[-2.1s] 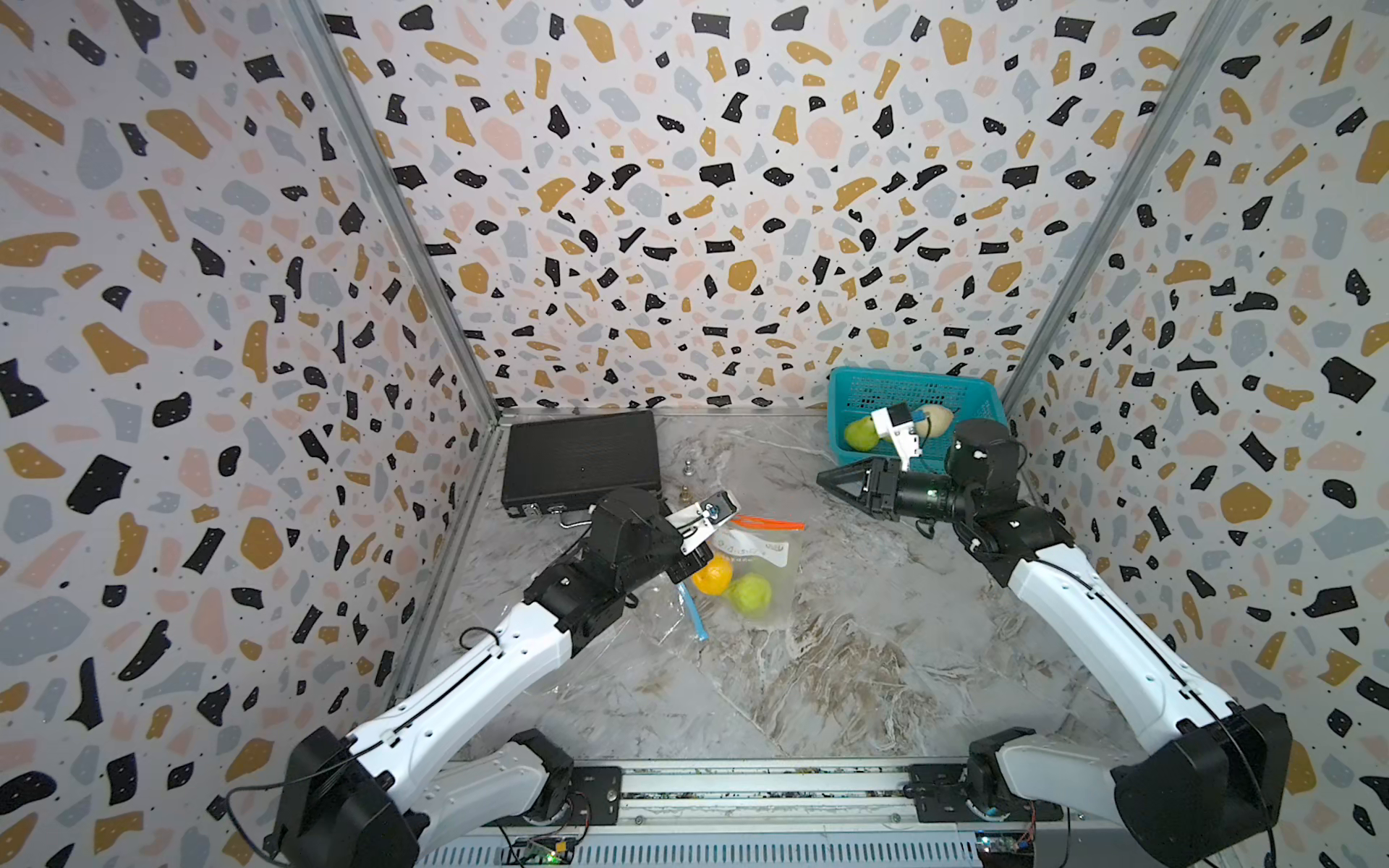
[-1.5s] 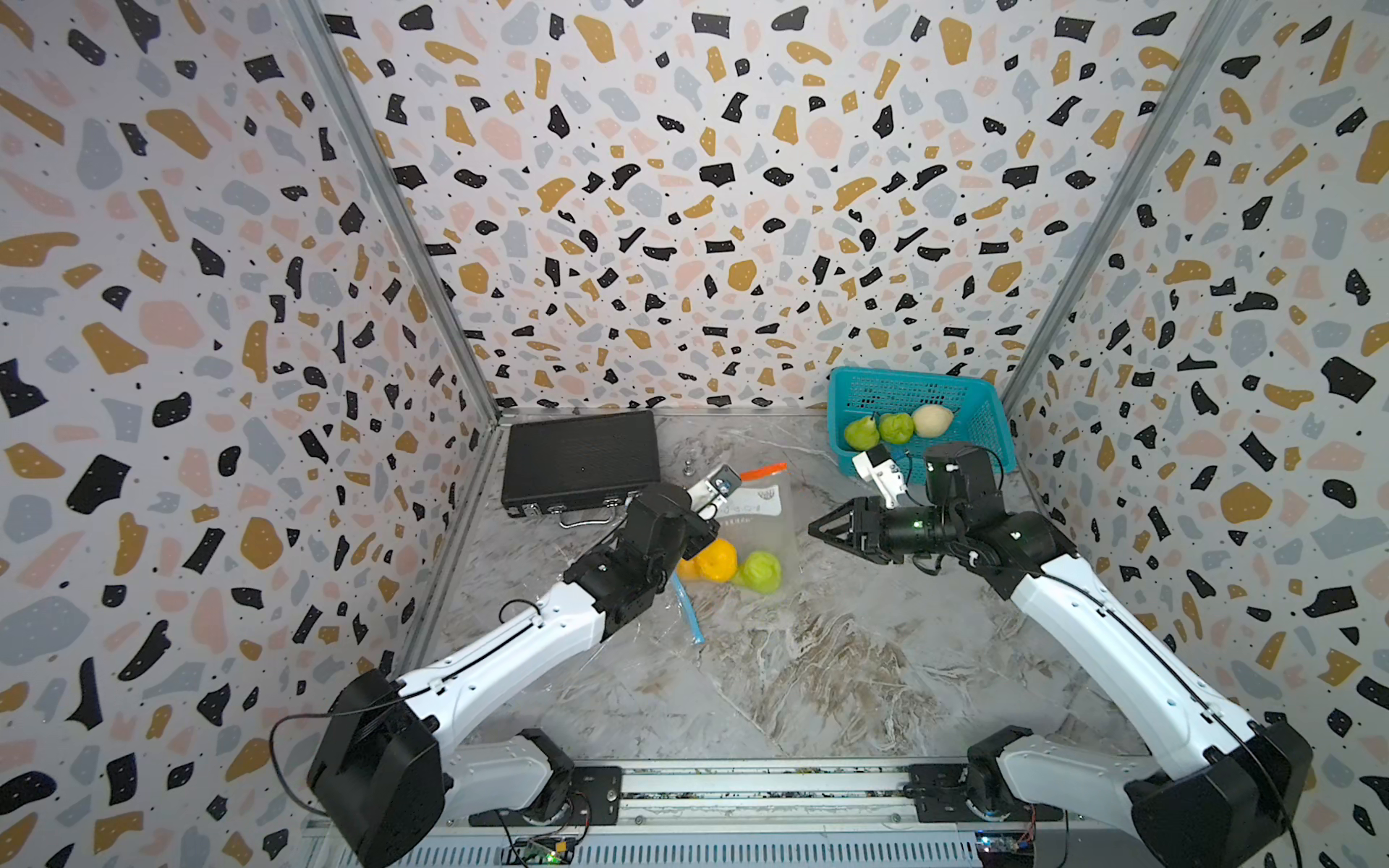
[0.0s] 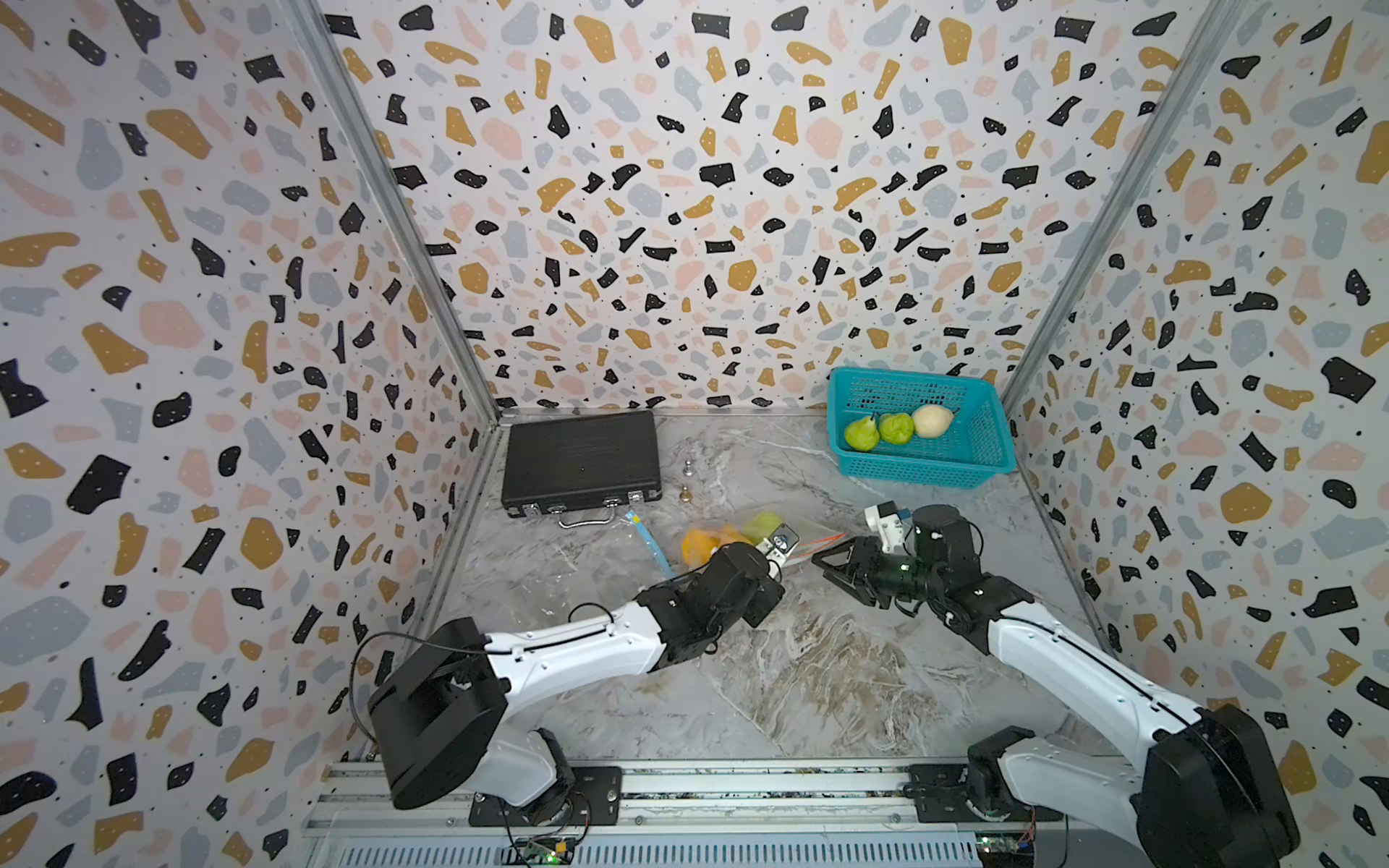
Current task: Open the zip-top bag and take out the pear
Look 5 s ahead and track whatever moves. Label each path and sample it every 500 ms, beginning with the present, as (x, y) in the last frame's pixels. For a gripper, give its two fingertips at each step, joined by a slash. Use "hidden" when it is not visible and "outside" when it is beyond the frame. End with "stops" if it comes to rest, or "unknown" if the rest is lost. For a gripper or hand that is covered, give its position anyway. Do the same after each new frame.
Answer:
left gripper: (786, 571)/(788, 577) (790, 574)/(793, 581) (793, 581)/(795, 587) (795, 588)/(798, 594) (801, 597)/(803, 603) (807, 609)/(800, 620) (815, 624)/(797, 640) (805, 606)/(790, 622) (806, 596)/(791, 614) (807, 585)/(792, 606) (810, 581)/(794, 601)

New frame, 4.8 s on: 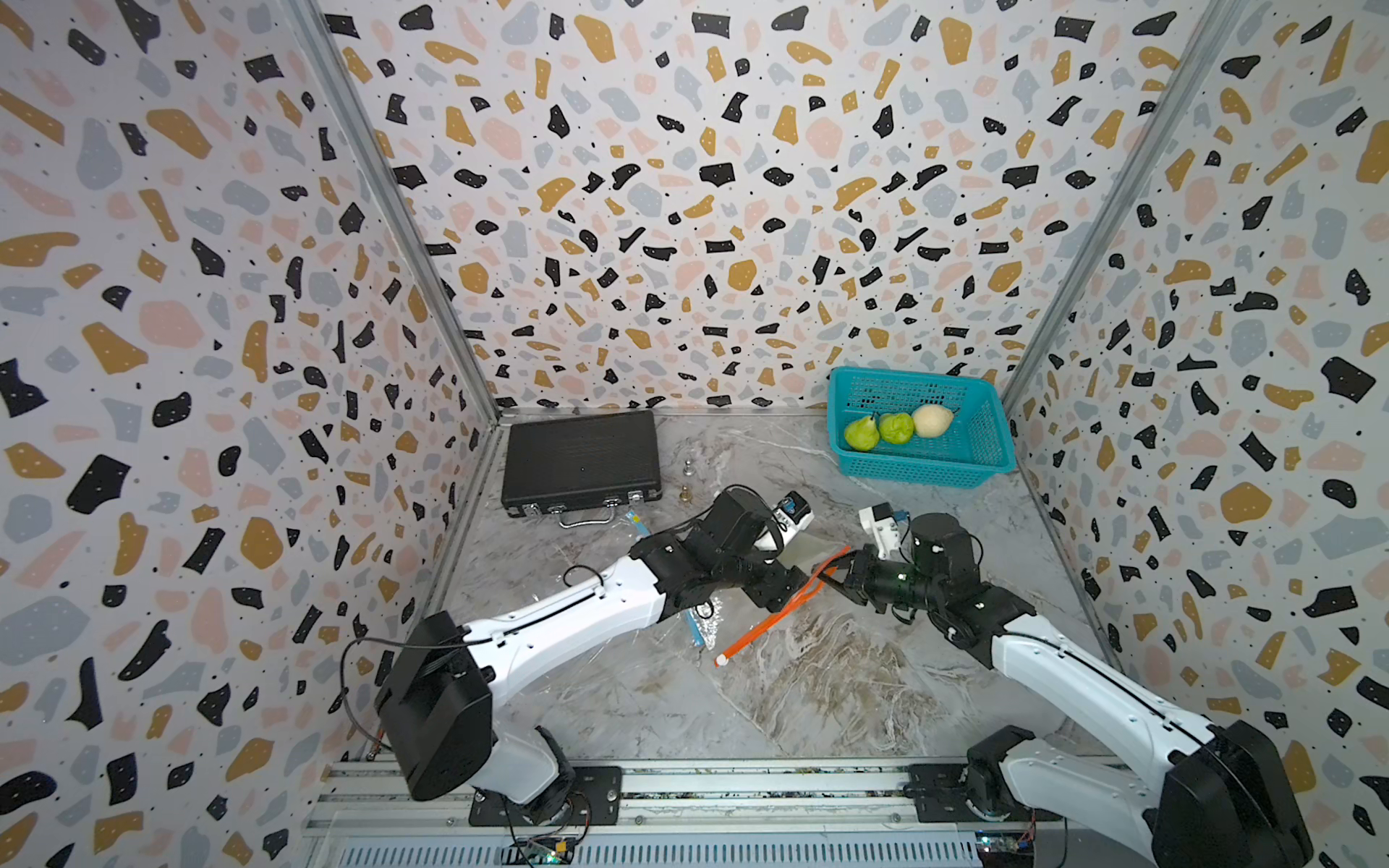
clear zip-top bag with orange zipper: (744, 577) (744, 577) (744, 577) (742, 573) (744, 575) (725, 555) (716, 547) (721, 557) (726, 567) (737, 574) (749, 582)
yellow-orange pear: hidden hidden hidden hidden (734, 592) (717, 573) (709, 566) (711, 577) (714, 588) (720, 597) (728, 606)
round orange fruit: hidden hidden hidden hidden hidden hidden (673, 575) (680, 585) (687, 595) (696, 601) (706, 607)
green fruit: hidden hidden hidden hidden (786, 564) (749, 540) (727, 525) hidden hidden hidden hidden
clear zip-top bag with blue zipper: (595, 588) (595, 588) (595, 588) (595, 588) (595, 588) (587, 606) (580, 616) (575, 614) stops
left gripper: (807, 579)/(792, 601) (813, 583)/(798, 601) (807, 579)/(799, 590) (794, 564)/(790, 573) (777, 564)/(773, 573) (742, 538)/(737, 547) (725, 528)/(721, 536) (737, 539)/(733, 548) (749, 551)/(744, 560) (761, 559)/(757, 568) (773, 566)/(770, 575)
right gripper: (823, 566)/(820, 575) (823, 566)/(820, 575) (816, 566)/(816, 575) (810, 569)/(814, 575) (807, 588)/(812, 597) (798, 543)/(802, 552) (788, 521)/(793, 530) (779, 533)/(785, 543) (770, 545)/(776, 555) (775, 554)/(781, 565) (783, 564)/(788, 575)

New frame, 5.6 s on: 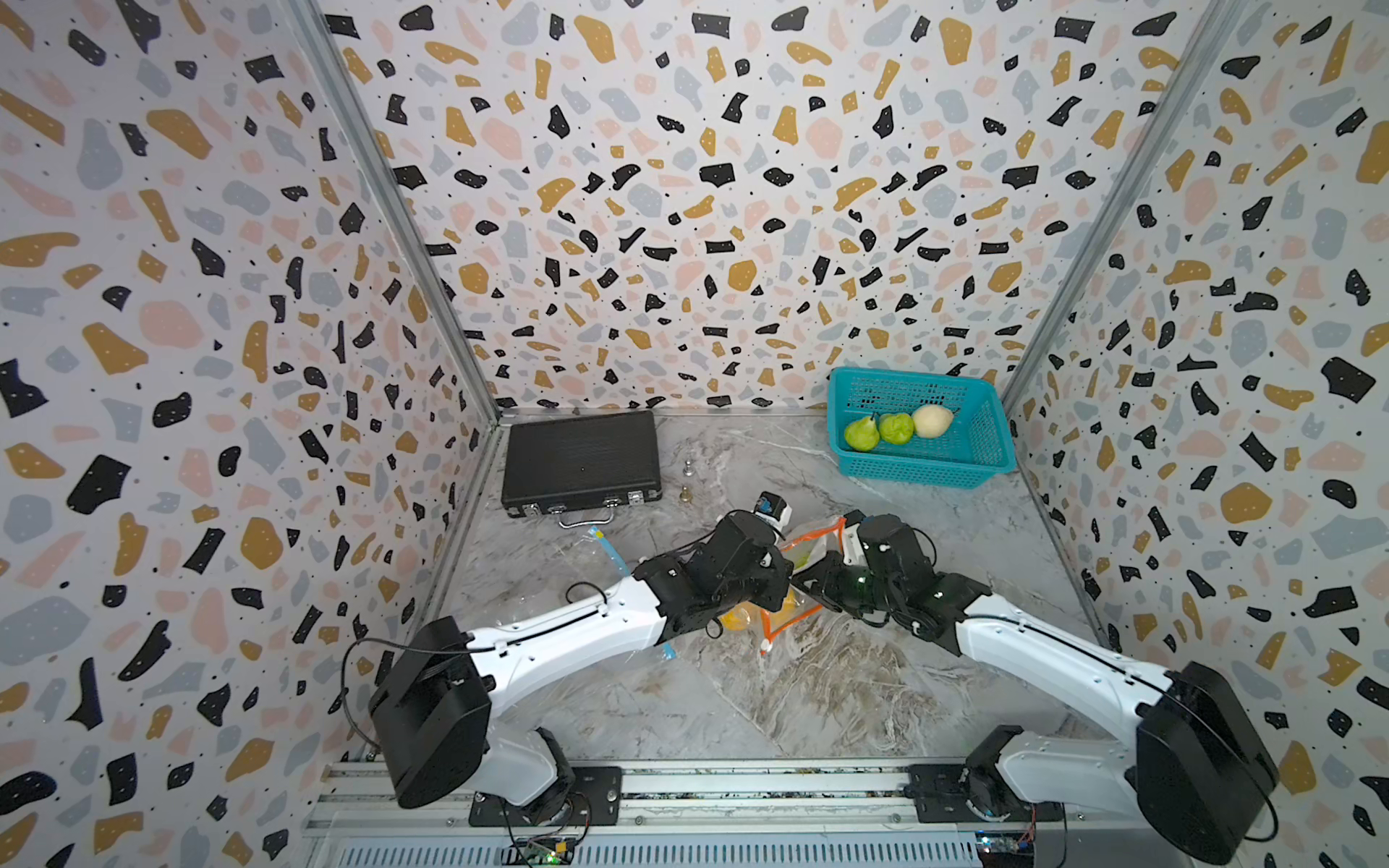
clear zip-top bag with orange zipper: (764, 590) (762, 603) (770, 623) (770, 623) (779, 627) (766, 616) (762, 628) stops
yellow-orange pear: (738, 616) (744, 616) (755, 614) (755, 614) (766, 608) (751, 590) (747, 608) (747, 612) (745, 613) (735, 618) (732, 612)
round orange fruit: (718, 614) (718, 625) (718, 623) (718, 625) (742, 636) (727, 612) (721, 631) (721, 641) stops
green fruit: (790, 564) hidden (770, 579) (770, 579) (775, 579) (757, 556) (744, 573) (732, 575) (724, 577) (717, 577) (716, 569)
left gripper: (788, 575)/(786, 584) (786, 579)/(781, 588) (729, 542)/(718, 586) (725, 579)/(723, 608) (734, 603)/(729, 612) (727, 566)/(723, 573) (720, 591)/(715, 599) (716, 611)/(712, 618) (717, 614)/(713, 621) (723, 605)/(718, 611) (729, 590)/(725, 597)
right gripper: (792, 575)/(796, 586) (781, 588)/(788, 599) (825, 616)/(823, 627) (825, 618)/(823, 629) (833, 618)/(831, 631) (823, 608)/(820, 621) (795, 622)/(814, 643) (780, 617)/(794, 641) (773, 602)/(781, 627) (763, 604)/(771, 625) (760, 602)/(767, 624)

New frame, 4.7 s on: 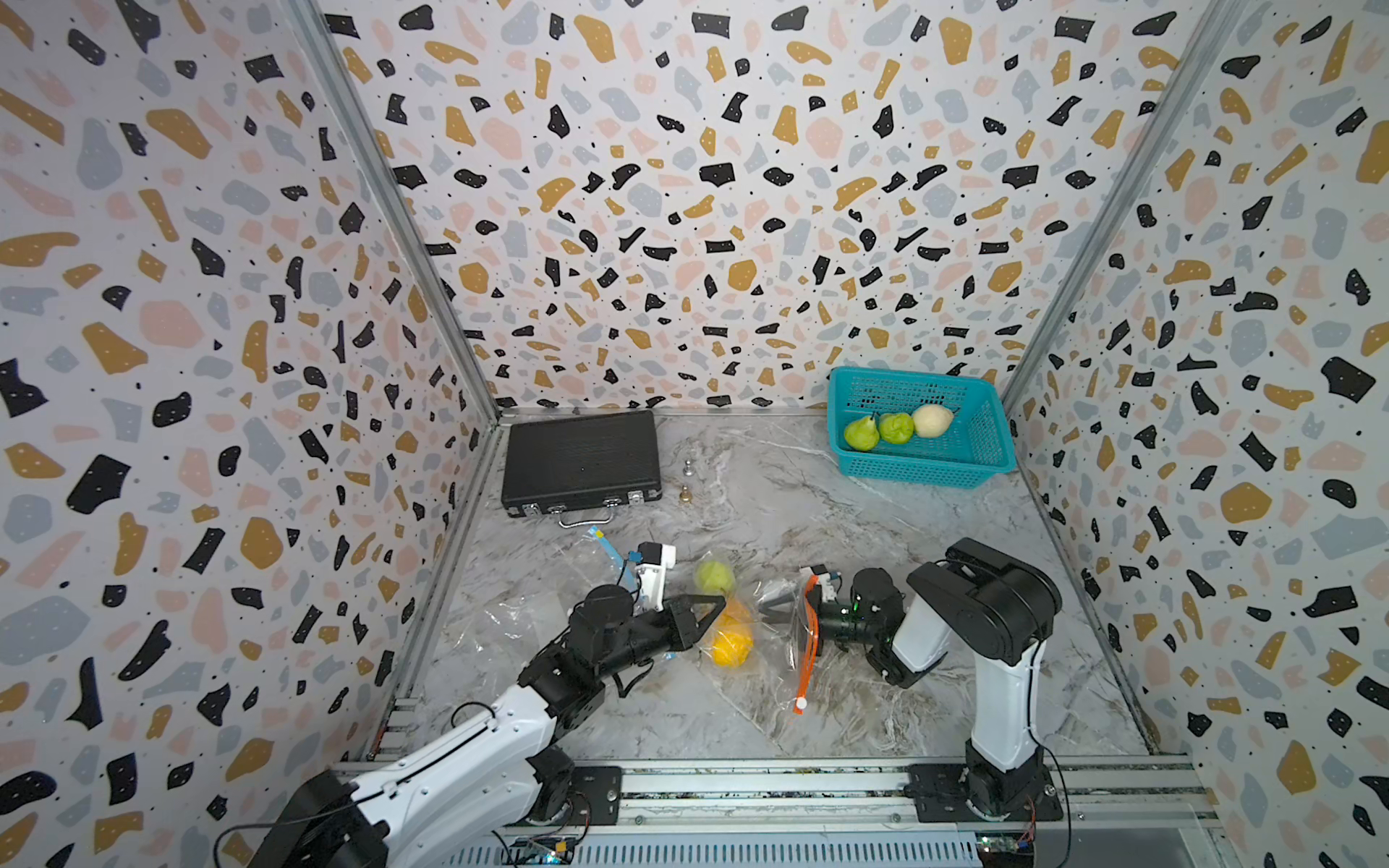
yellow-orange pear: (731, 621) (732, 607) (733, 593) (735, 606) (734, 621) (737, 621) (742, 618) (742, 618) (760, 636) stops
round orange fruit: (729, 644) (731, 633) (733, 621) (728, 638) (720, 656) (723, 663) stops
green fruit: (714, 577) (717, 564) (720, 550) (713, 571) (705, 589) hidden hidden (708, 605) stops
left gripper: (725, 601)/(721, 608) (732, 583)/(729, 590) (739, 565)/(737, 573) (725, 594)/(722, 603) (706, 608)/(702, 618) (714, 608)/(710, 619) (736, 621)/(731, 631) (731, 558)/(727, 566) (753, 592)/(749, 601) (756, 572)/(752, 581) (743, 580)/(738, 589)

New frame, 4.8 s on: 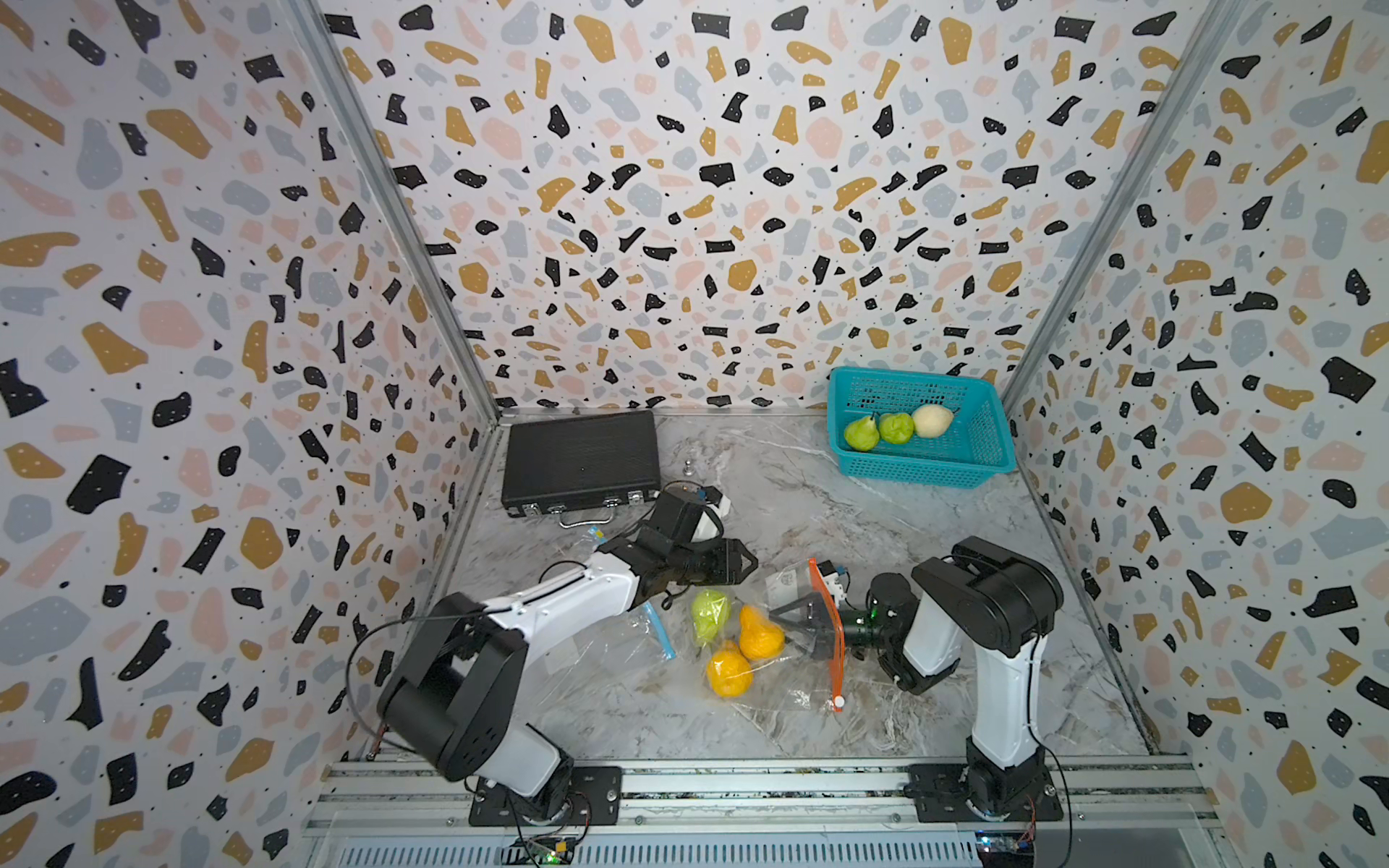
clear zip-top bag with orange zipper: (768, 640) (766, 642) (766, 642) (760, 642) (757, 642) (754, 642) (748, 640) (745, 641) (740, 647) stops
yellow-orange pear: (760, 636) (751, 638) (762, 653) (770, 664) (767, 663) (763, 661) (760, 658) (759, 659) (756, 668) stops
round orange fruit: (729, 673) (721, 675) (725, 677) (727, 675) (721, 668) (714, 662) (705, 664) (704, 665) (702, 666) (705, 655) hidden
green fruit: (710, 612) (714, 618) (731, 605) (740, 595) (733, 591) (725, 588) (718, 588) (720, 589) (726, 592) stops
left gripper: (757, 560)/(753, 569) (721, 610)/(716, 621) (740, 627)/(736, 638) (751, 625)/(747, 636) (740, 620)/(736, 630) (729, 616)/(725, 625) (722, 610)/(717, 619) (731, 605)/(727, 613) (750, 644)/(743, 654) stops
right gripper: (770, 614)/(788, 642) (762, 618)/(781, 644) (760, 625)/(781, 649) (760, 631)/(788, 653) (773, 624)/(793, 647) (788, 618)/(800, 641) (805, 624)/(813, 643) (793, 646)/(809, 664) (779, 653)/(796, 678) (770, 662)/(783, 690) (763, 658)/(774, 686)

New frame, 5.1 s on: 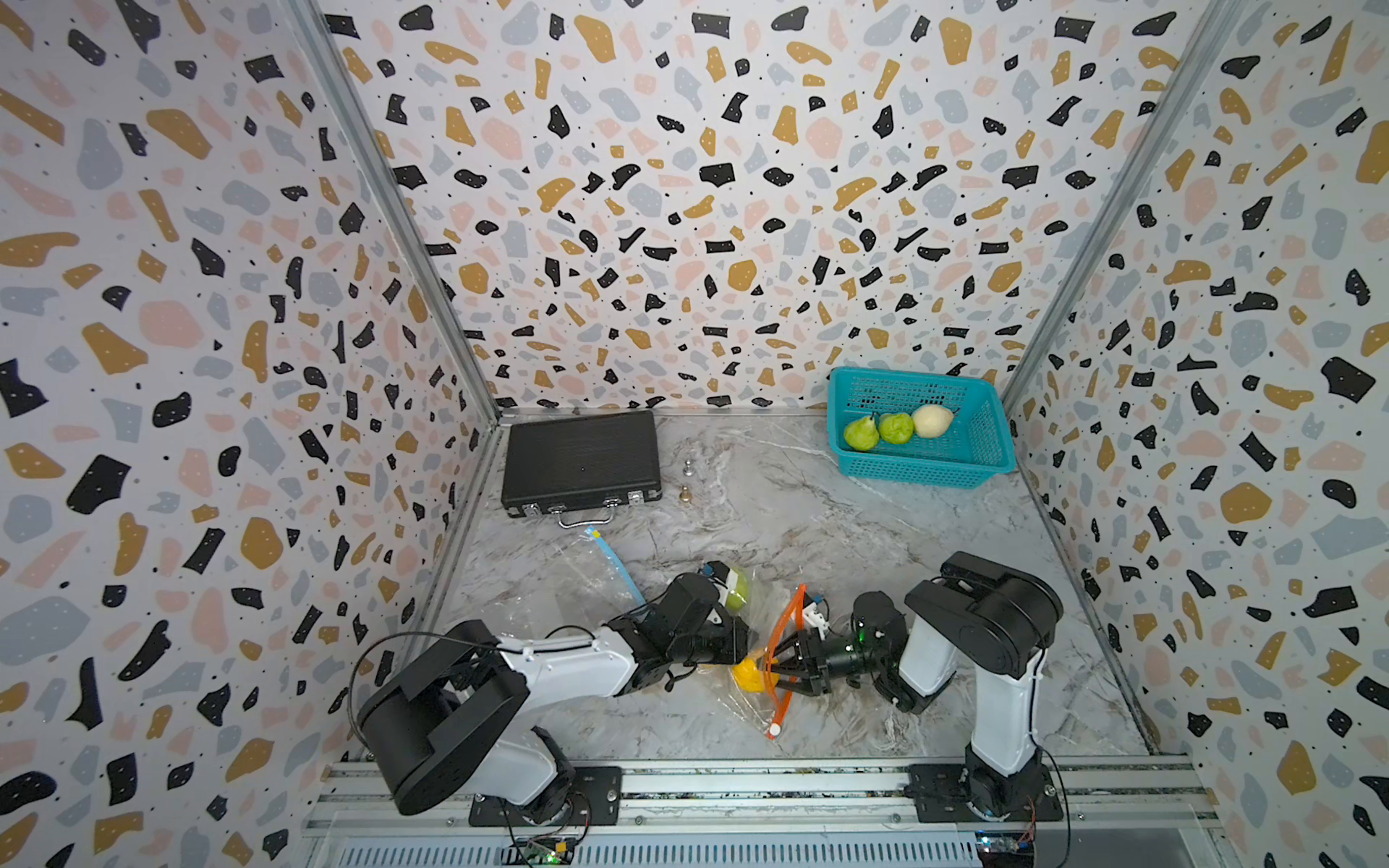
clear zip-top bag with orange zipper: (734, 647) (745, 645) (757, 642) (761, 648) (764, 645) (767, 641) (766, 638) (754, 636) stops
yellow-orange pear: (755, 673) (783, 673) (816, 673) (821, 680) (827, 683) (833, 679) (838, 665) (842, 635) (870, 571) (900, 447) (909, 425)
left gripper: (751, 636)/(744, 649) (749, 634)/(743, 645) (747, 631)/(742, 640) (748, 638)/(741, 647) (754, 631)/(748, 640) (758, 624)/(753, 633) (757, 626)/(751, 635) (743, 641)/(739, 650) (738, 646)/(734, 652) (735, 617)/(731, 625) (731, 579)/(727, 590)
right gripper: (762, 658)/(773, 686) (787, 658)/(797, 685) (816, 658)/(825, 684) (821, 664)/(830, 689) (825, 666)/(837, 694) (828, 663)/(843, 695) (832, 654)/(844, 687) (842, 631)/(847, 661) (868, 568)/(865, 596) (897, 437)/(901, 466) (901, 410)/(920, 443)

